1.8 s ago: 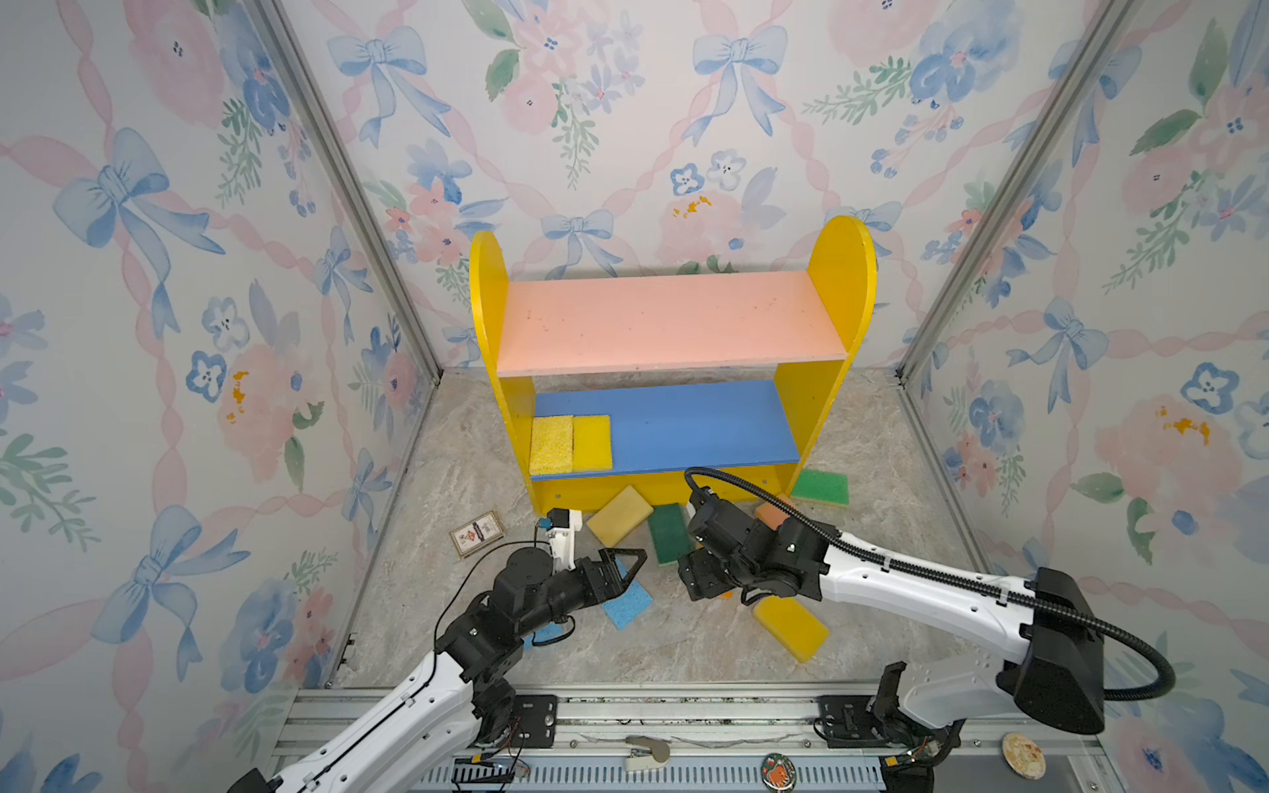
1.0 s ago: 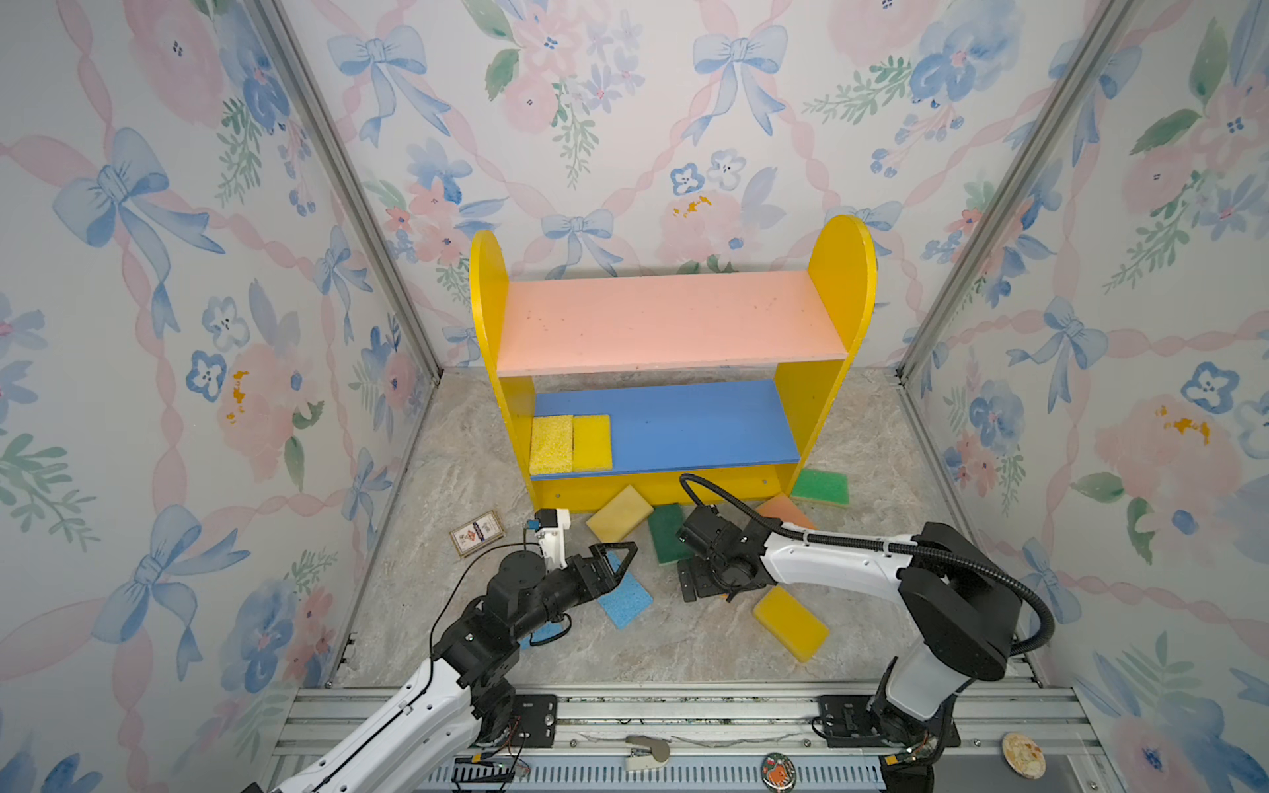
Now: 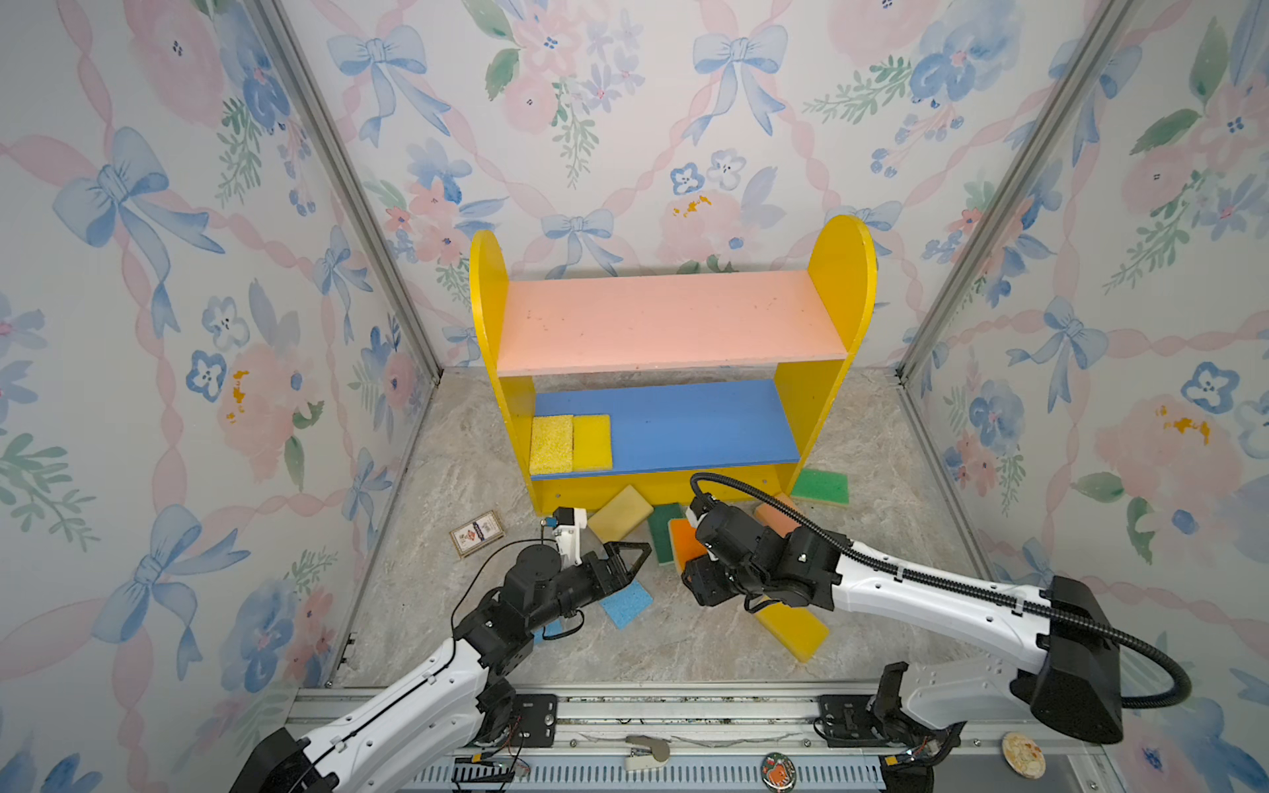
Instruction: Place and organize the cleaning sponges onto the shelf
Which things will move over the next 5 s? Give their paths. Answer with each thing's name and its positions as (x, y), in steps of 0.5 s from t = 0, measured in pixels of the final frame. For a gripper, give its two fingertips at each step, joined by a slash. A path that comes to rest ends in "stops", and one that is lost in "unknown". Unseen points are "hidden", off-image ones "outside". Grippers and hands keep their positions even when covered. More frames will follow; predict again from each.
orange sponge: (688, 545) (655, 556) (642, 552) (642, 553) (652, 540) (662, 527) (654, 463) (636, 444) stops
robot's left gripper: (623, 563)/(649, 549) (636, 556)/(649, 548) (629, 537)/(630, 536) (633, 536)/(634, 535) (634, 535)/(635, 534) (620, 536)/(631, 525) (560, 518)/(599, 508) (524, 517)/(571, 506) stops
robot's right gripper: (684, 580)/(710, 569) (648, 594)/(672, 578) (672, 575)/(703, 563) (658, 573)/(674, 568) (663, 575)/(670, 573) (679, 550)/(682, 550) (670, 475)/(674, 476) (650, 464)/(654, 465) (641, 455)/(644, 456) stops

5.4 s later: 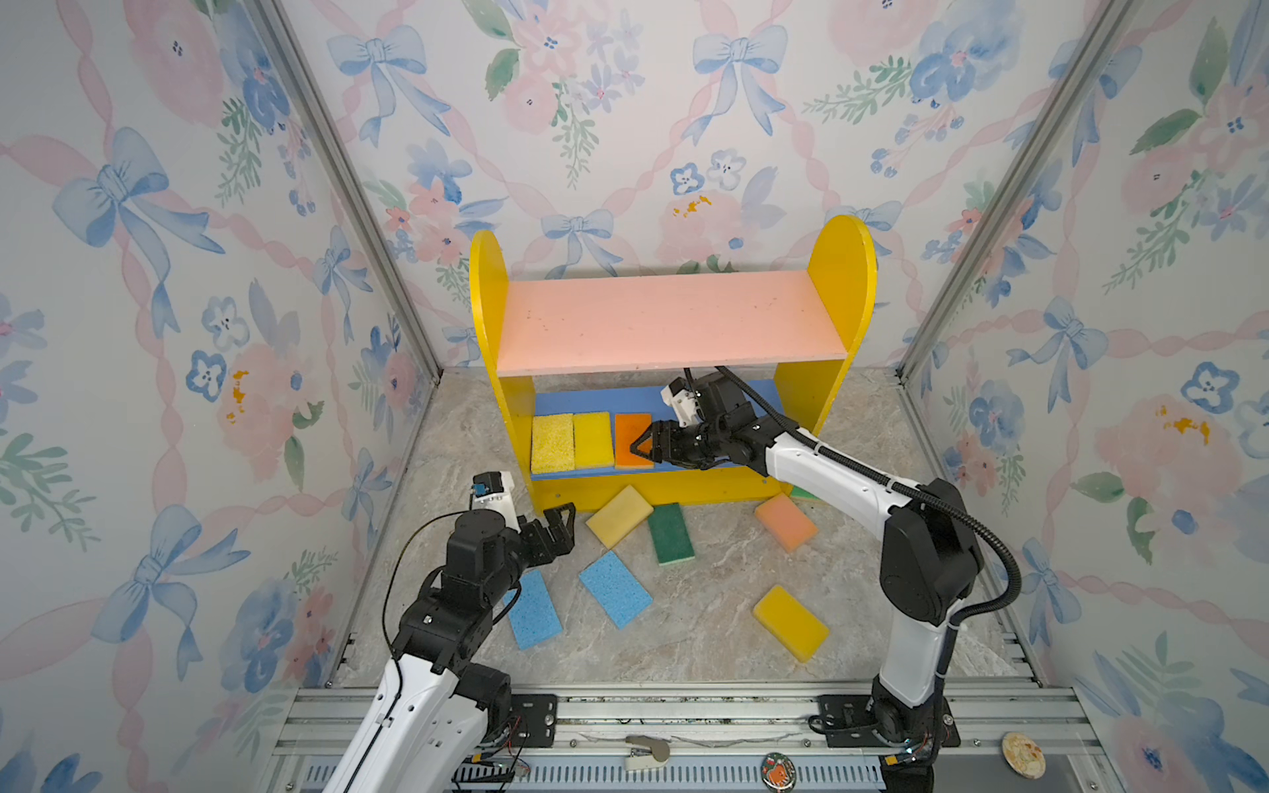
dark green sponge: (670, 533) (670, 533) (670, 533) (670, 533) (670, 533) (670, 533) (679, 539) (694, 546) (689, 542) (670, 541) (656, 540)
tan and orange two-sided sponge: (619, 515) (619, 515) (619, 515) (619, 515) (619, 515) (619, 515) (628, 519) (650, 527) (650, 560) stops
robot's left gripper: (526, 519)/(572, 507) (526, 519)/(573, 507) (526, 519)/(573, 508) (532, 520)/(578, 510) (554, 530)/(594, 519) (556, 532)/(595, 520) (558, 532)/(596, 521) (588, 551)/(619, 540) (633, 552)/(658, 543) (645, 545)/(661, 538) (641, 532)/(643, 531)
robot's right gripper: (632, 449)/(655, 454) (625, 444)/(647, 450) (631, 445)/(660, 449) (664, 510)/(707, 503) (655, 558)/(701, 545) (648, 556)/(693, 542) (661, 556)/(691, 546) (688, 574)/(719, 562) (688, 575)/(720, 561) (661, 579)/(691, 561) (659, 575)/(698, 554)

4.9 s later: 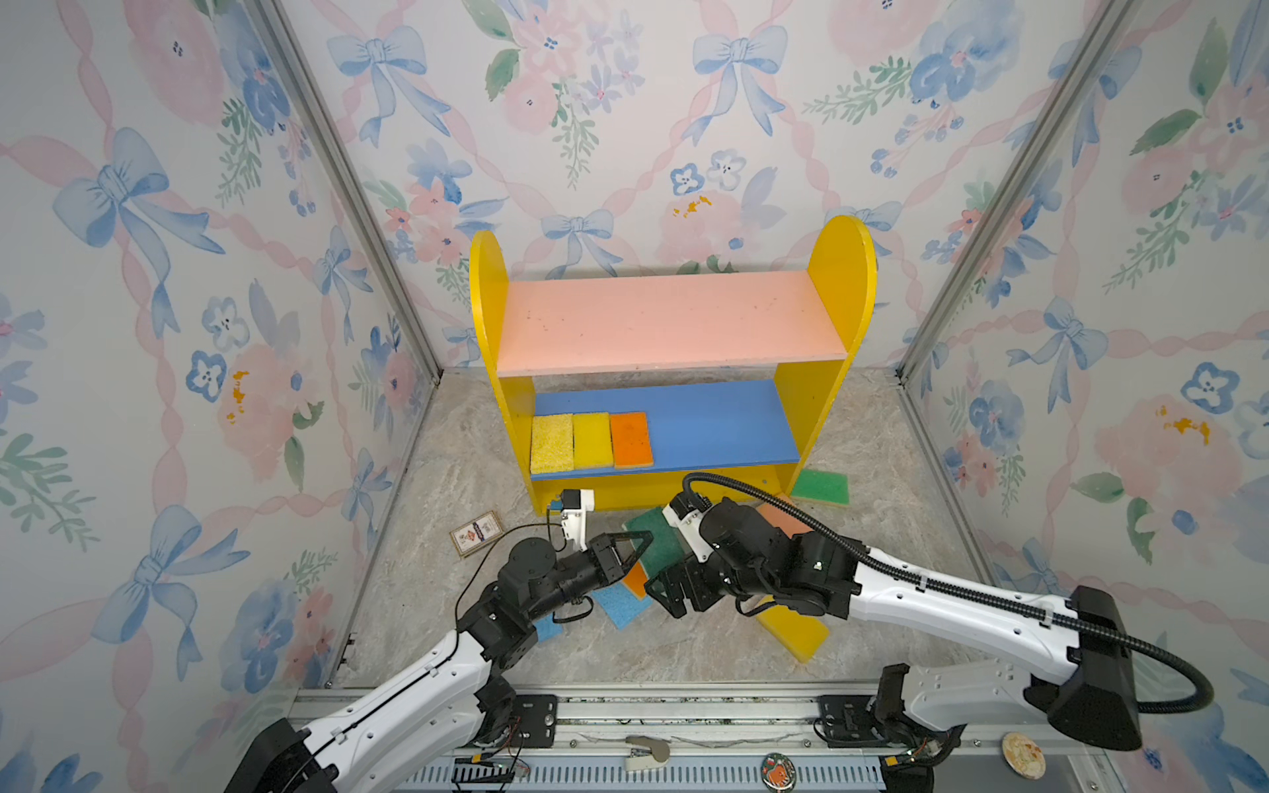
dark green sponge: (658, 541) (649, 538) (648, 539) (650, 537) (691, 484) (686, 455) (678, 434) stops
robot's left gripper: (648, 537)/(650, 536) (638, 525)/(639, 524) (639, 527)/(640, 526) (639, 527)/(641, 526) (609, 511)/(633, 507) (543, 498)/(589, 493) (526, 500)/(576, 498) stops
robot's right gripper: (647, 586)/(687, 561) (673, 564)/(694, 555) (668, 558)/(677, 554) (674, 554)/(676, 554) (712, 504)/(713, 505) (705, 463)/(707, 463) (695, 449)/(697, 449) (687, 439)/(689, 439) (683, 440)/(692, 441) (676, 436)/(702, 440) (676, 426)/(695, 429)

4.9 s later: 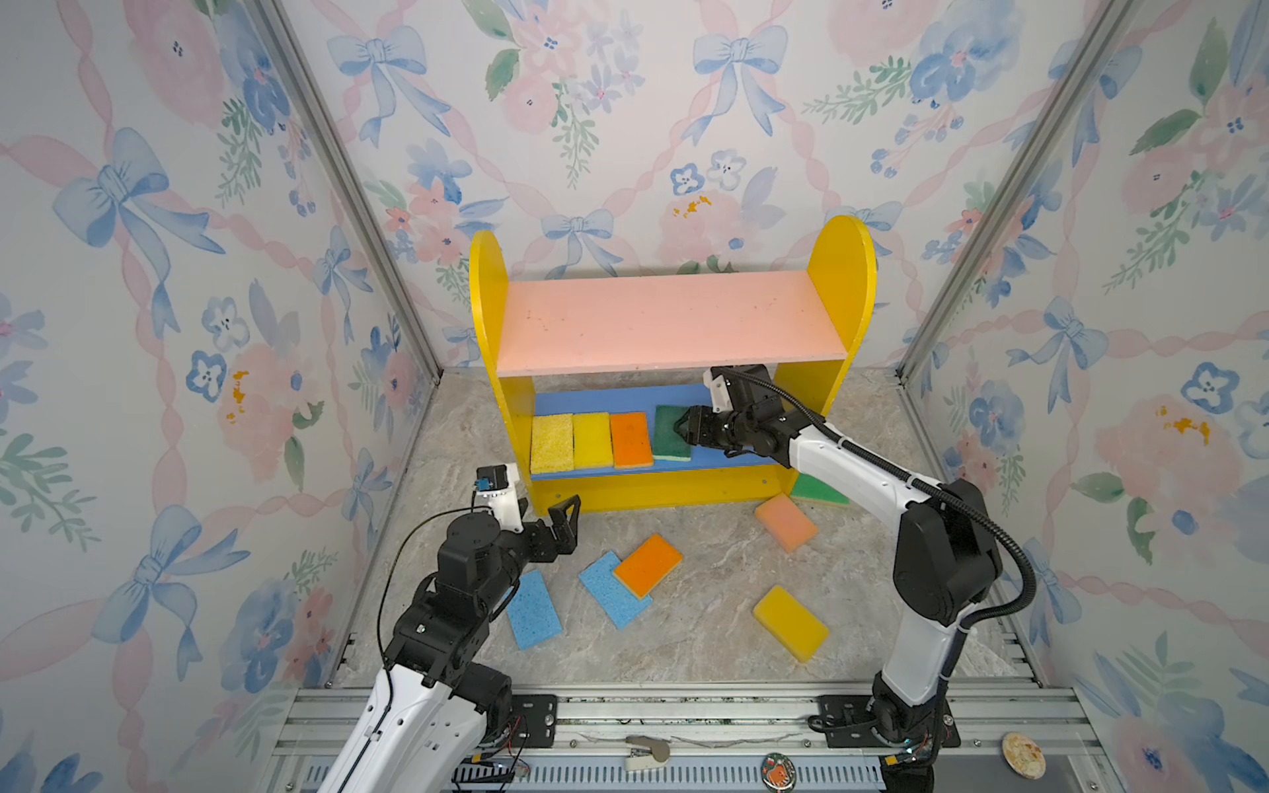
robot's left gripper: (527, 501)/(577, 499) (528, 502)/(578, 500) (528, 502)/(578, 500) (528, 502)/(578, 500) (528, 502)/(578, 500) (503, 501)/(556, 496) (491, 502)/(545, 495) (547, 509)/(590, 503) (562, 518)/(601, 511) stops
robot's right gripper: (676, 426)/(696, 430) (678, 428)/(691, 429) (679, 429)/(691, 429) (670, 431)/(690, 431) (658, 429)/(682, 430) (662, 435)/(702, 433) (682, 506)/(727, 493) (787, 531)/(838, 532) (775, 531)/(821, 530) (766, 530)/(811, 525) (762, 533)/(790, 529)

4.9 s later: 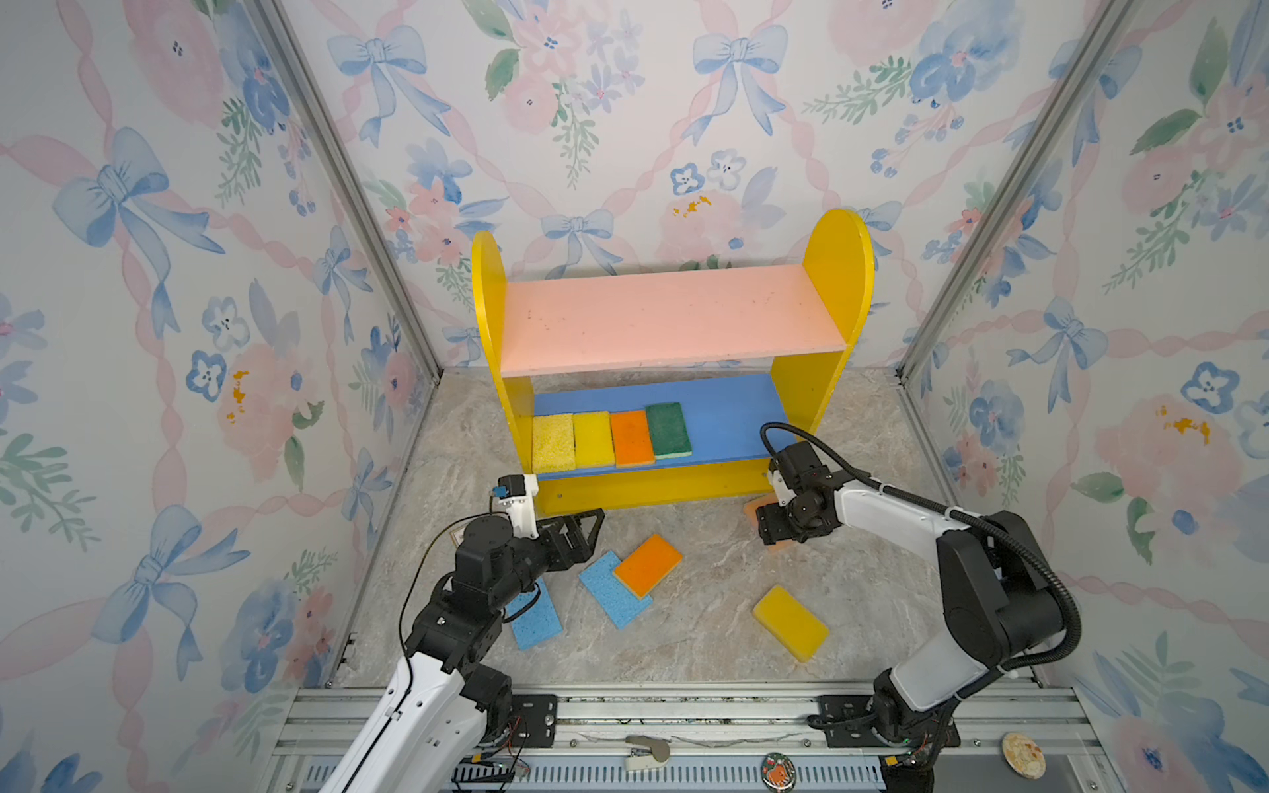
salmon pink sponge: (771, 521) (742, 526) (705, 536) (667, 548) (661, 549) (666, 532) (668, 531) (673, 524) (700, 491) (724, 437) (720, 433)
robot's left gripper: (563, 520)/(602, 513) (573, 531)/(606, 521) (628, 550)/(657, 540) (642, 538)/(651, 534) (632, 529)/(639, 525) (643, 509)/(647, 507) (645, 507)/(647, 504) (645, 508)/(648, 504) (590, 499)/(614, 486) (484, 494)/(536, 479) (483, 501)/(537, 487)
robot's right gripper: (760, 534)/(795, 528) (750, 534)/(778, 528) (676, 571)/(705, 555) (658, 580)/(693, 559) (687, 550)/(729, 538) (693, 548)/(714, 544) (683, 541)/(694, 539) (688, 535)/(692, 535) (721, 498)/(729, 499) (732, 448)/(745, 450) (722, 433)/(733, 436)

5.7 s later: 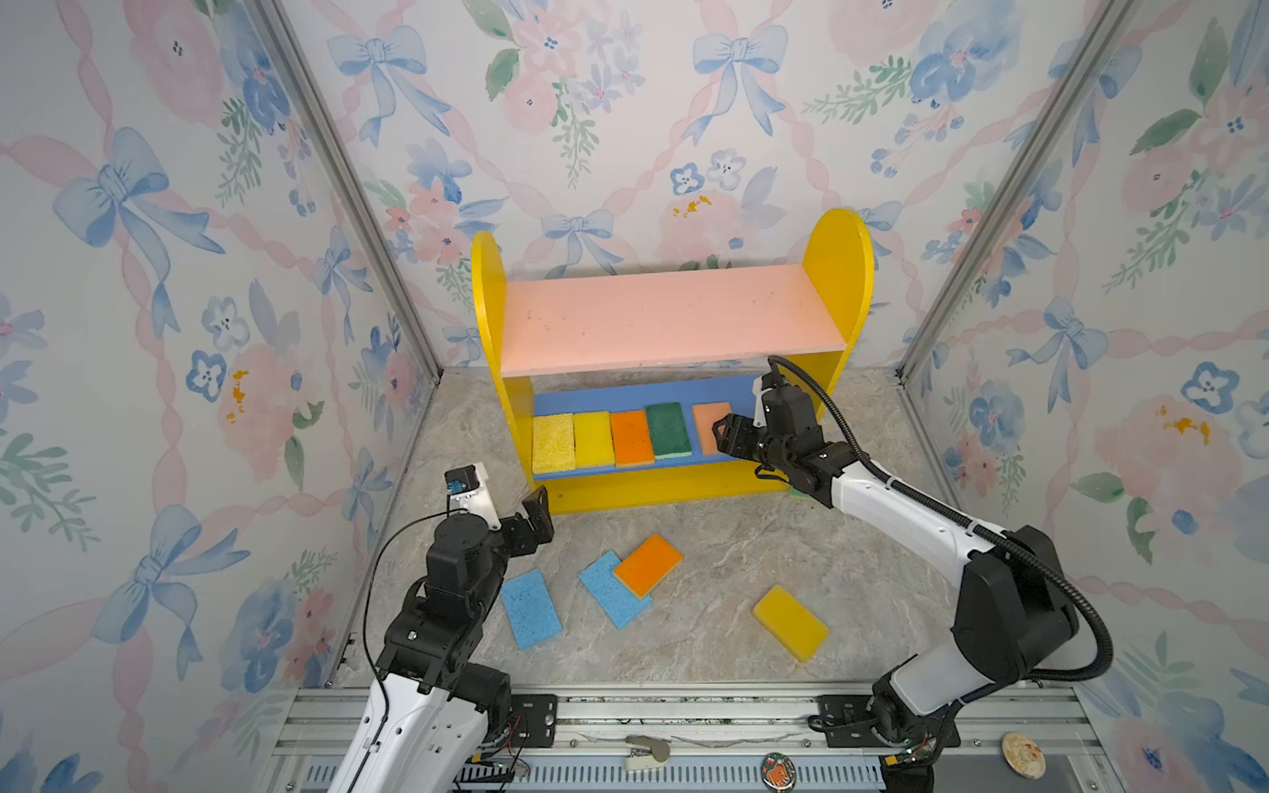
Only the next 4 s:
robot's left gripper: (490, 501)/(544, 490) (491, 501)/(546, 490) (493, 502)/(547, 491) (493, 502)/(547, 491) (495, 502)/(549, 491) (521, 505)/(571, 499) (532, 513)/(581, 507) stops
robot's right gripper: (715, 426)/(742, 433) (717, 419)/(748, 425) (700, 421)/(727, 425) (705, 420)/(740, 426) (720, 423)/(758, 428) (727, 521)/(771, 523) (834, 493)/(853, 531) (821, 483)/(829, 516) (825, 484)/(828, 498)

